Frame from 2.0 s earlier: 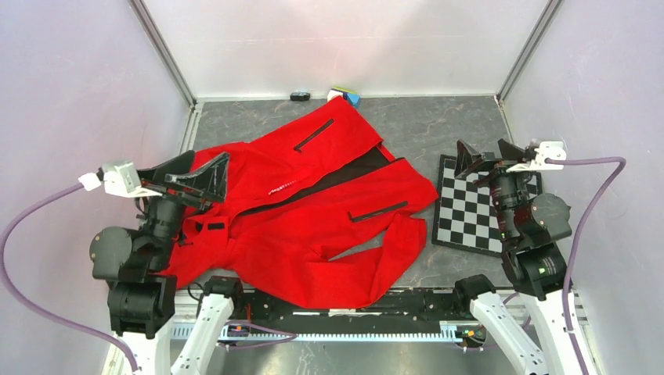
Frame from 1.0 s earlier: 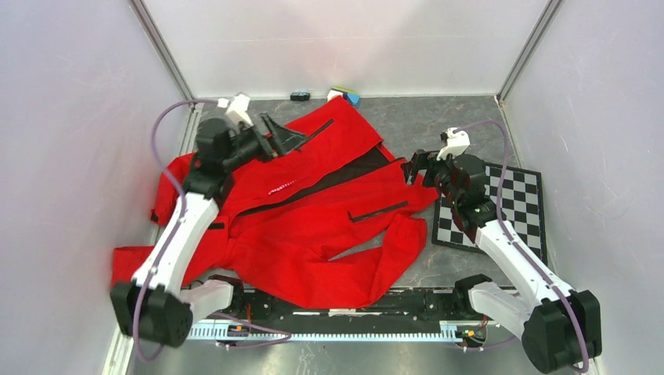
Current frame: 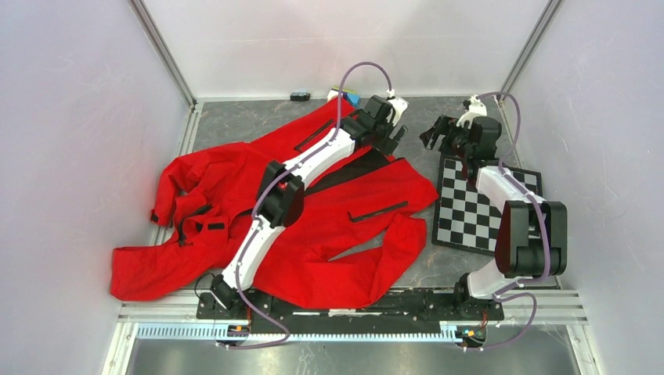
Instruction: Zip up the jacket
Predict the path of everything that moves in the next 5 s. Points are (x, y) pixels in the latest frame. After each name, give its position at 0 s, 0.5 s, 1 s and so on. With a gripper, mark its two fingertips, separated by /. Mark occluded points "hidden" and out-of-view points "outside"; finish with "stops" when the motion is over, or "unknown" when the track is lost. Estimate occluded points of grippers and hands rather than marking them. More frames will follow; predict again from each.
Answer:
robot's left gripper: (370, 132)/(391, 147) (364, 140)/(380, 152) (371, 147)/(373, 148) (377, 143)/(377, 143) (378, 137)/(378, 137) stops
robot's right gripper: (422, 134)/(443, 138) (421, 139)/(440, 143) (409, 146)/(426, 149) (401, 139)/(410, 143) (389, 142)/(392, 144) (389, 147)/(392, 149) (388, 117)/(391, 119) (394, 126)/(400, 130) (387, 137)/(392, 143) (384, 136)/(388, 143) (385, 134)/(386, 138)

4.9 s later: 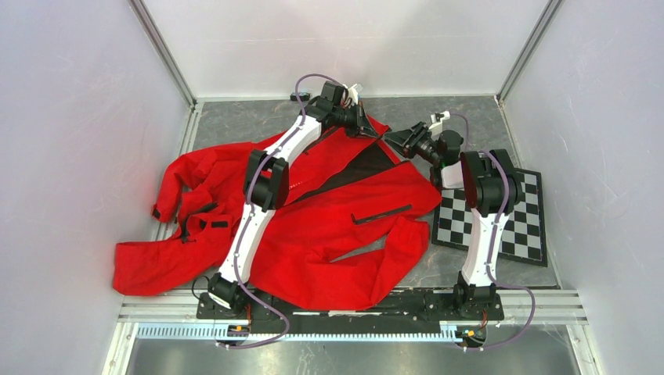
robot's right gripper: (384, 134)/(386, 139) (385, 127)/(385, 127) (392, 127)/(395, 133) (387, 135)/(390, 140) (387, 136)/(387, 138) (385, 136)/(385, 136) (388, 128)/(388, 129) (394, 96)/(394, 103) (405, 123)/(415, 131) (398, 132)/(402, 137) (394, 130)/(396, 133)

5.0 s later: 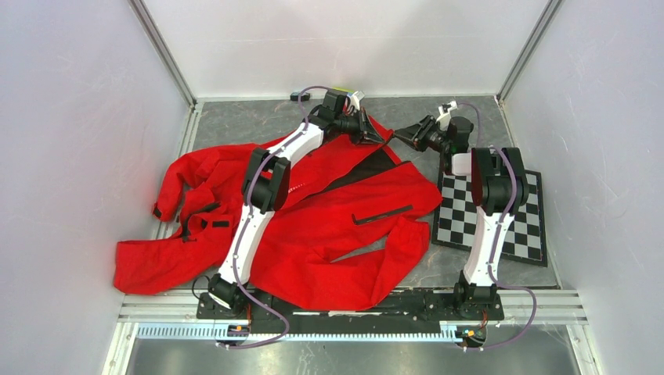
robot's left gripper: (385, 143)/(385, 143) (383, 143)/(383, 143) (383, 143)/(383, 143) (382, 143)/(383, 142) (378, 142)/(389, 134) (368, 142)/(383, 143) (378, 130)/(388, 131) (375, 134)/(388, 135) (380, 133)/(387, 134) stops

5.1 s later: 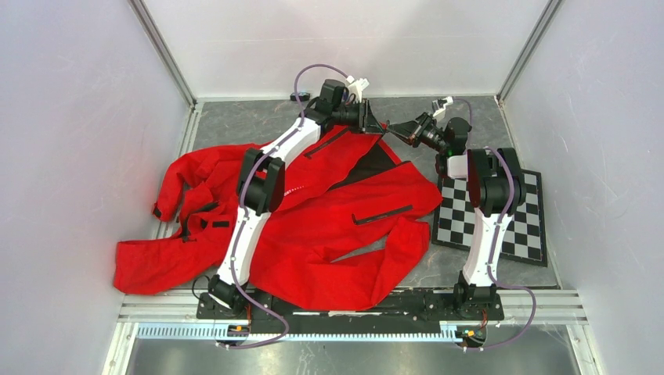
robot's left gripper: (381, 132)/(384, 132) (382, 129)/(385, 128) (381, 132)/(386, 131) (382, 134)/(384, 133) (382, 134)/(382, 134) (381, 135)/(381, 135) (380, 138)/(380, 138) (379, 138)/(379, 138) (378, 141)/(378, 141) stops
robot's right gripper: (387, 127)/(387, 127) (387, 128)/(387, 128) (386, 127)/(386, 127) (386, 127)/(386, 127) (394, 127)/(397, 131) (411, 159)/(422, 161) (411, 169)/(421, 172) (406, 162)/(409, 164) (401, 159)/(402, 160) (401, 156)/(401, 156) (390, 151)/(390, 151)

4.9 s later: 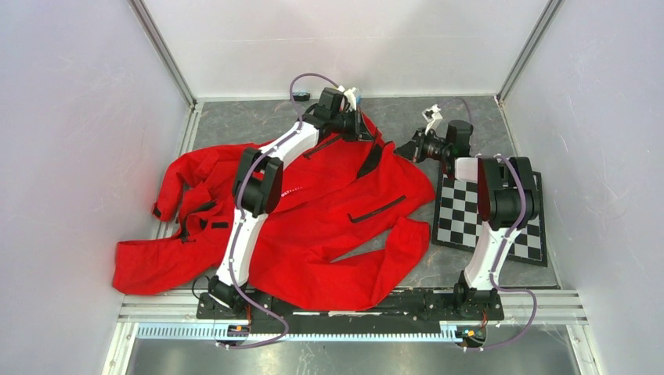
robot's right gripper: (393, 151)/(393, 151) (385, 149)/(385, 148) (380, 146)/(381, 146) (380, 142)/(381, 143) (375, 145)/(377, 147) (377, 143)/(377, 143) (389, 141)/(389, 141) (386, 148)/(386, 148) stops

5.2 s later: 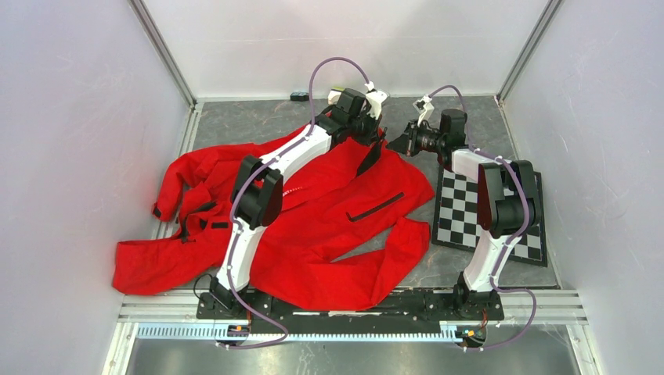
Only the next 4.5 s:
robot's right gripper: (386, 145)/(386, 145) (387, 144)/(387, 144) (389, 143)/(389, 143) (391, 140)/(391, 140) (392, 137)/(392, 137) (391, 136)/(391, 136) (390, 132)/(390, 132) stops

